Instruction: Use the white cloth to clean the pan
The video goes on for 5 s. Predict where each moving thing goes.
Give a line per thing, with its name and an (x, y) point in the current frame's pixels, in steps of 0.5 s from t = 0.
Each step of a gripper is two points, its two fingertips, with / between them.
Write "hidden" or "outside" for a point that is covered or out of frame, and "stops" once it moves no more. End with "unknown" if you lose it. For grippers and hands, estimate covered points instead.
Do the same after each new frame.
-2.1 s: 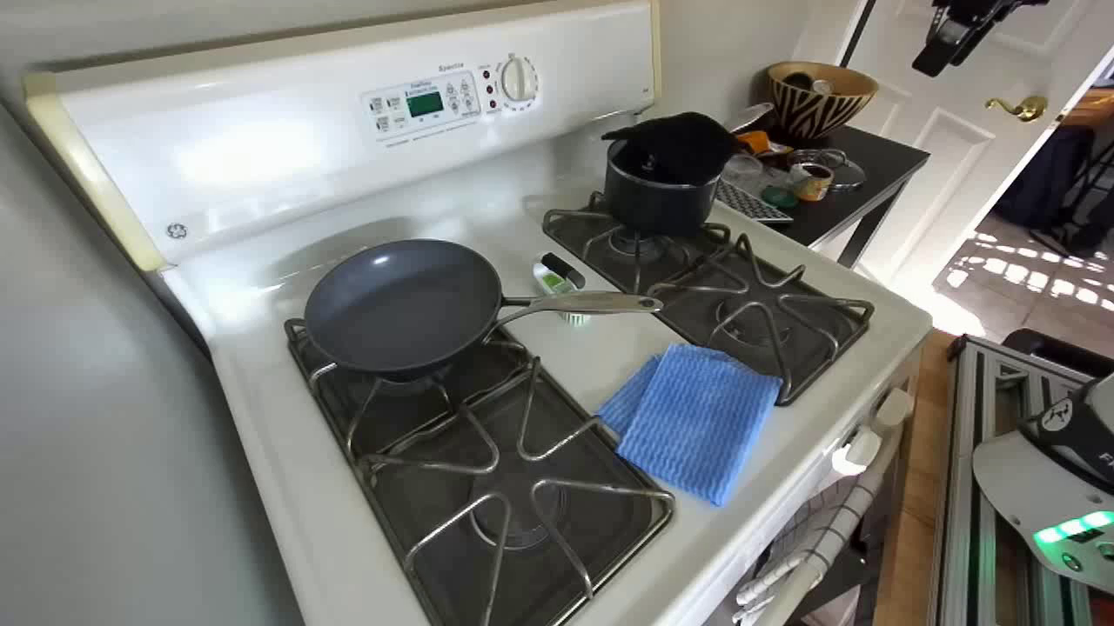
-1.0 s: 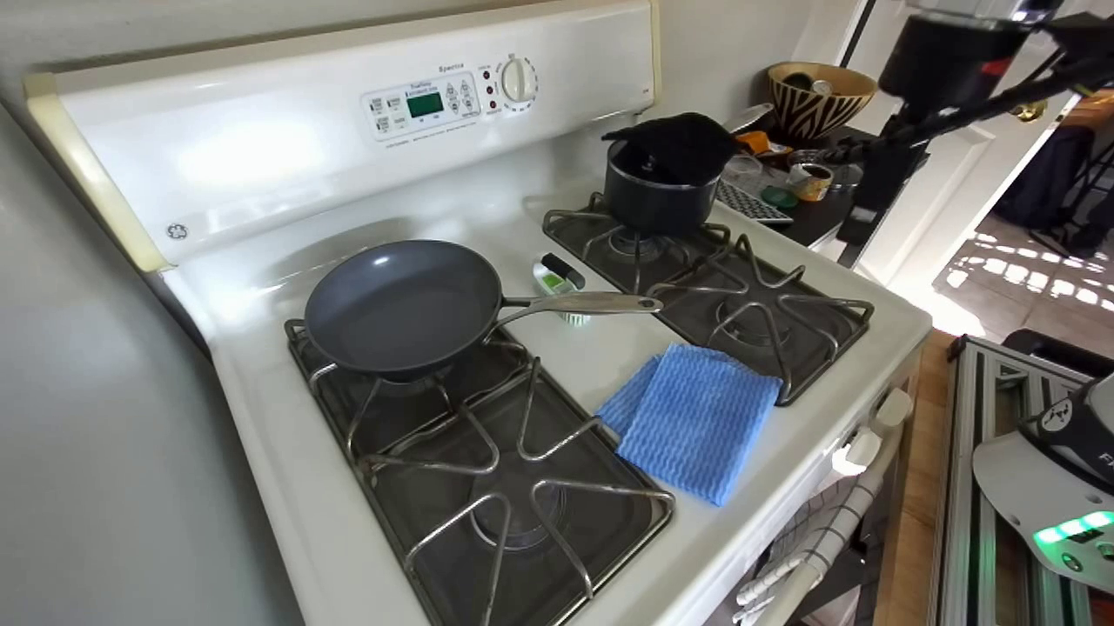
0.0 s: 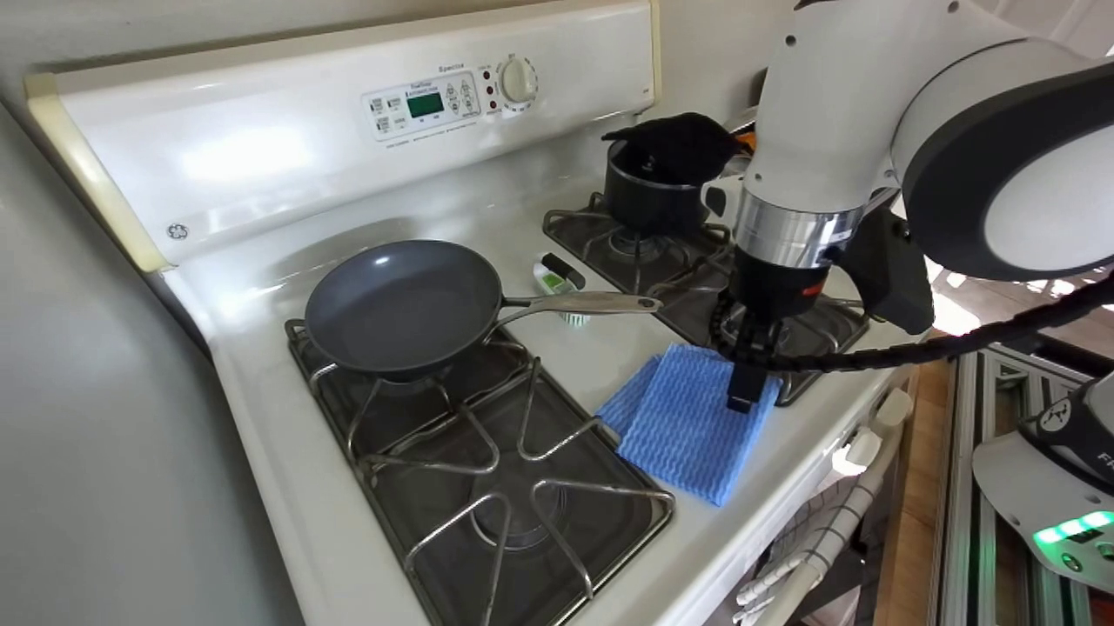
blue striped cloth: (691, 419) (691, 419) (691, 420) (689, 420) (689, 415) (706, 428) (717, 388) (702, 305) (690, 280) (644, 223) (564, 189)
gripper: (751, 350)/(738, 406) (725, 347)/(712, 402) (700, 372)/(689, 431) (687, 388)/(679, 437) (681, 409)/(679, 419) (705, 431)/(705, 431) (714, 390)/(714, 390) (691, 295)/(691, 295) (685, 284)/(685, 284) (641, 221)/(641, 221) (558, 179)/(558, 179)

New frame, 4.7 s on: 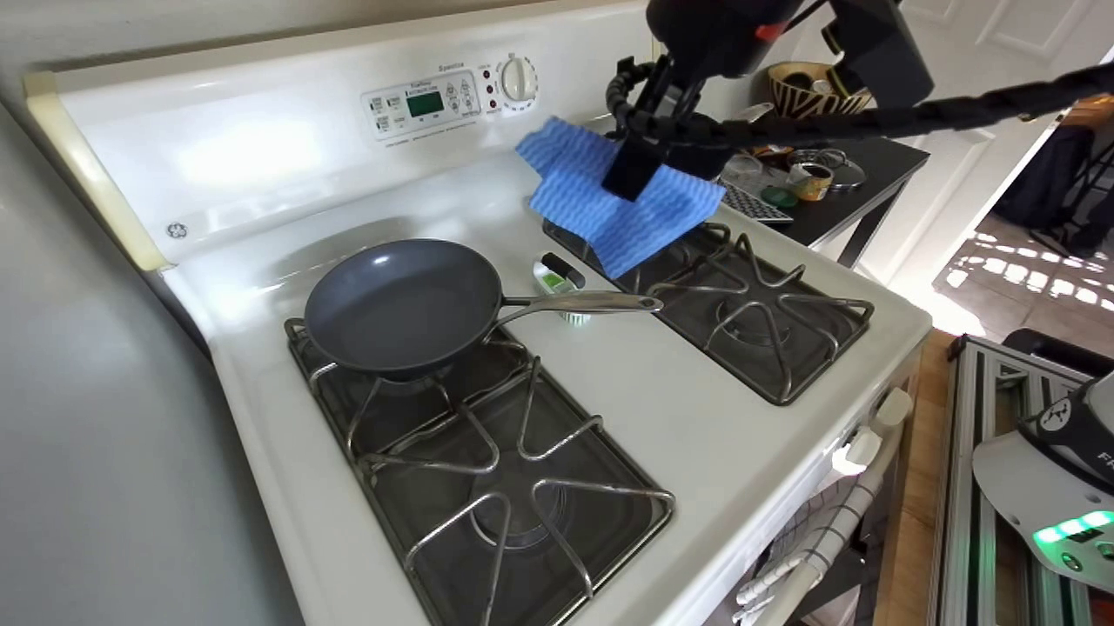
blue striped cloth: (620, 193) (536, 186) (485, 211) (436, 238) (391, 266) (382, 298) (395, 299) stops
gripper: (614, 196)/(614, 196) (533, 186)/(533, 186) (455, 216)/(455, 216) (409, 249)/(409, 249) (386, 256)/(386, 256) (387, 250)/(366, 278) (396, 230)/(351, 289) (402, 240)/(372, 283) (398, 278)/(397, 280) (387, 294)/(387, 294) (387, 293)/(387, 293)

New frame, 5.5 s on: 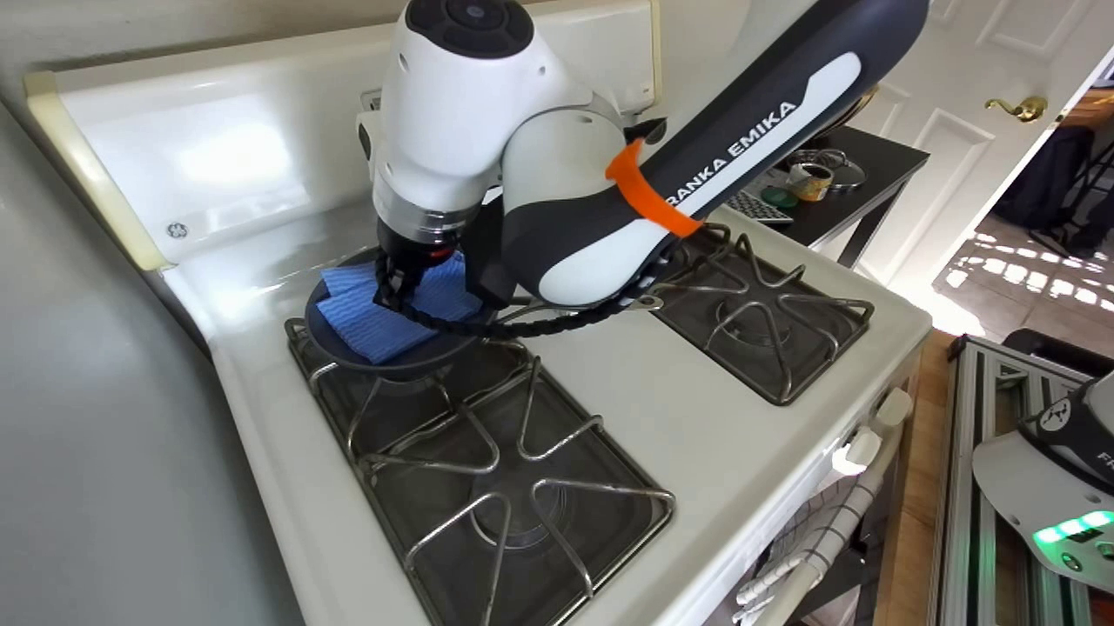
gripper: (403, 295)/(403, 295) (421, 301)/(421, 301) (413, 315)/(413, 315) (386, 322)/(386, 322) (378, 307)/(378, 307) (384, 304)/(384, 304) (409, 298)/(409, 298) (411, 313)/(411, 313) (388, 318)/(388, 318) (370, 311)/(370, 311) (382, 290)/(382, 290)

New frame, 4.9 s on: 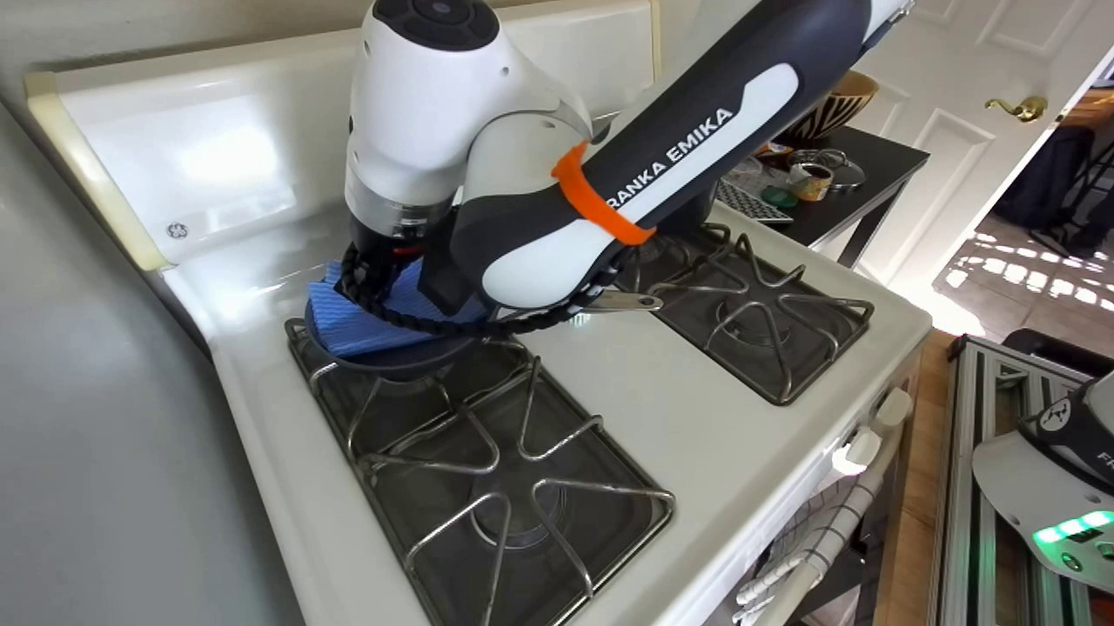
blue striped cloth: (392, 304) (393, 304) (389, 312) (392, 319) (401, 314) (412, 298) (406, 285) (414, 270) (492, 270) (603, 296) (689, 332)
gripper: (378, 295)/(378, 295) (387, 285)/(383, 291) (386, 275)/(357, 316) (416, 288)/(377, 344) (418, 298)/(390, 334) (406, 308)/(404, 310) (401, 296)/(401, 296) (398, 254)/(398, 254) (475, 247)/(475, 247) (605, 276)/(605, 276) (679, 318)/(679, 318)

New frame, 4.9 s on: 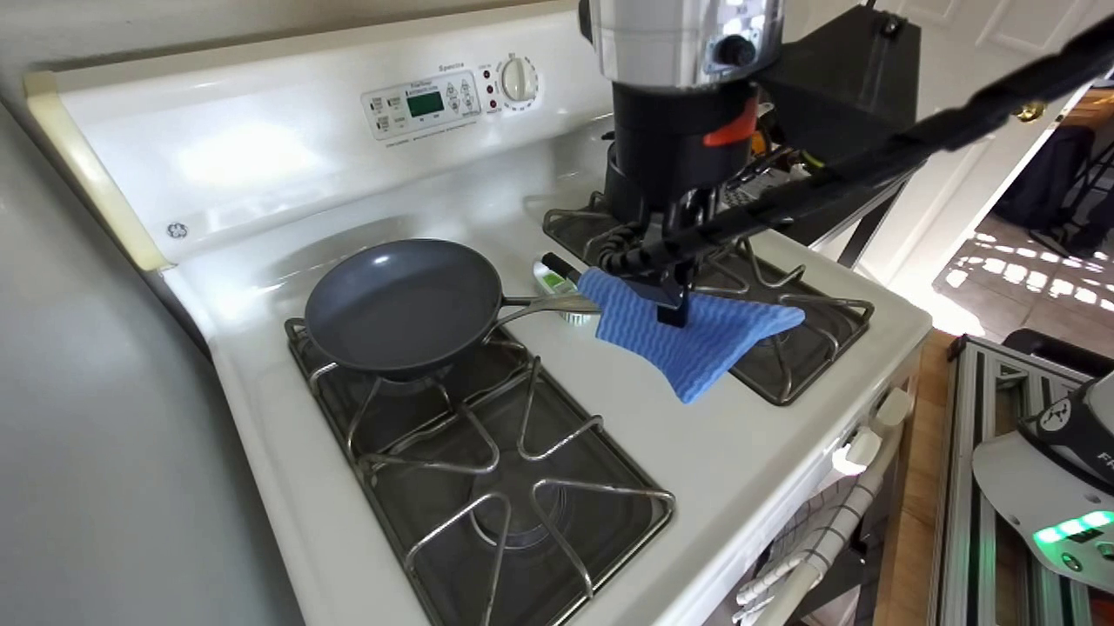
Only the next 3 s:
blue striped cloth: (688, 329) (696, 355) (704, 381) (698, 403) (691, 421) stops
gripper: (674, 313)/(674, 313) (695, 357)/(695, 357) (696, 375)/(696, 375) (705, 372)/(699, 392) (711, 344)/(694, 405) (696, 293)/(673, 359) (677, 220)/(647, 283)

